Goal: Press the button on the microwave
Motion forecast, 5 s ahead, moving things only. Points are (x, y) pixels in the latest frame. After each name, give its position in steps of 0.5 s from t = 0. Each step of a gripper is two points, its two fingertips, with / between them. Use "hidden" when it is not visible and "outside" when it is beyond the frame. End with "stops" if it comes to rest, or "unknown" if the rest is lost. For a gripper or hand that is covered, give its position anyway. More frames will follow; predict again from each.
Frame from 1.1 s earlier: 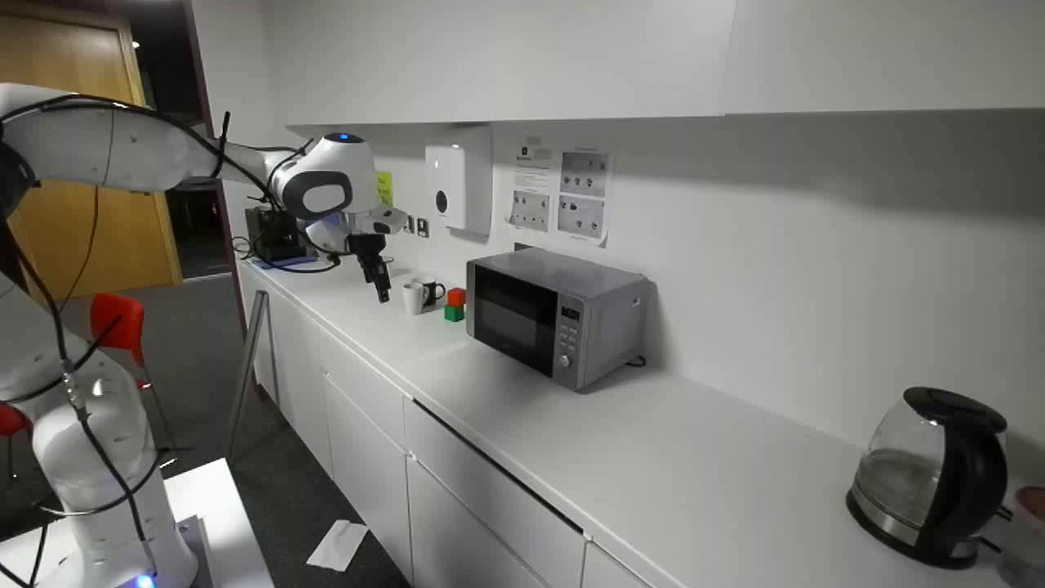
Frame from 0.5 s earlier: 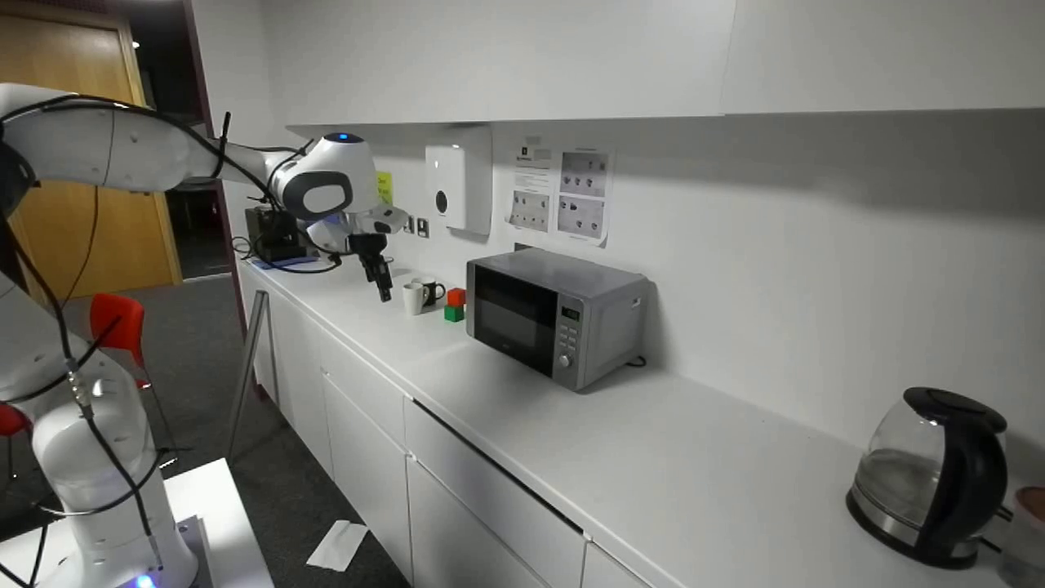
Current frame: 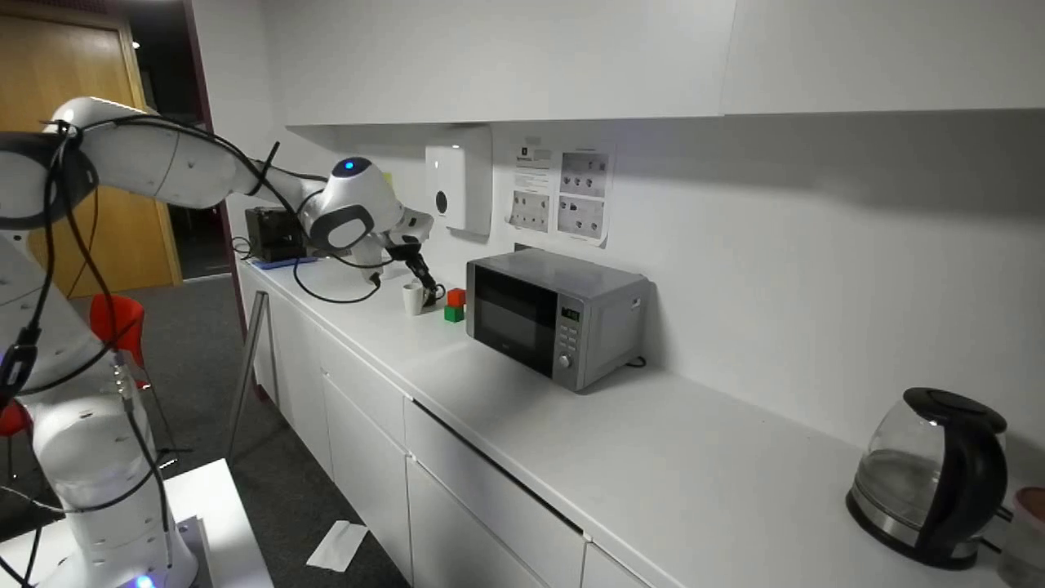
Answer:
gripper: (435, 289)/(423, 270) (457, 305)/(452, 297) (472, 302)/(472, 302) (489, 307)/(489, 307) (502, 320)/(502, 319) (513, 320)/(513, 319) (525, 313)/(525, 312) (531, 329)/(531, 329) (540, 333)/(539, 332) stops

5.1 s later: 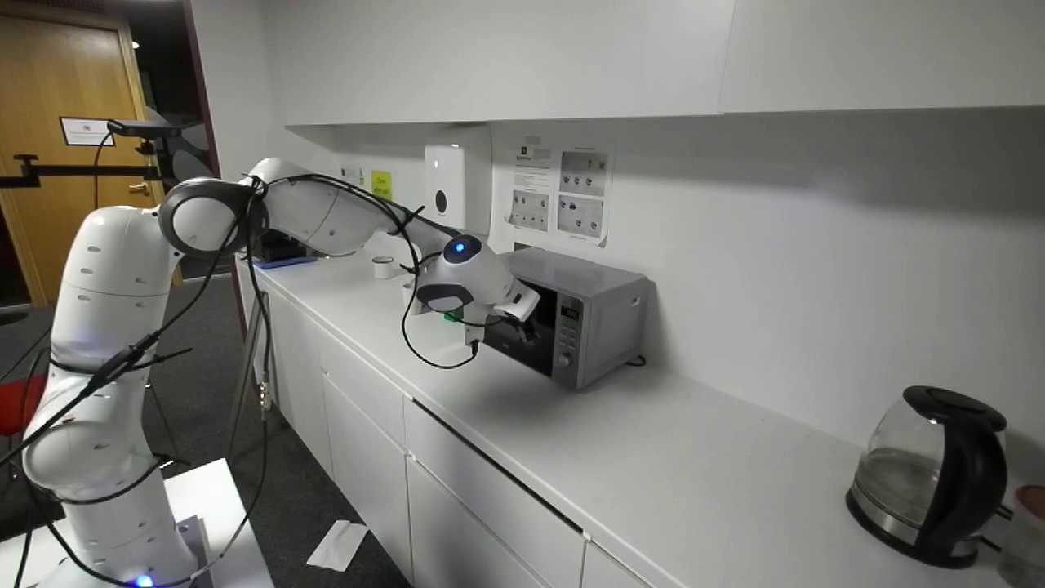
gripper: (537, 338)/(537, 338) (535, 346)/(535, 345) (538, 352)/(538, 352) (540, 351)/(540, 351) (552, 341)/(552, 341) (563, 340)/(563, 340) (565, 344)/(565, 343) (565, 344)/(564, 343) (553, 351)/(553, 350) (542, 351)/(541, 351) (525, 371)/(524, 371)

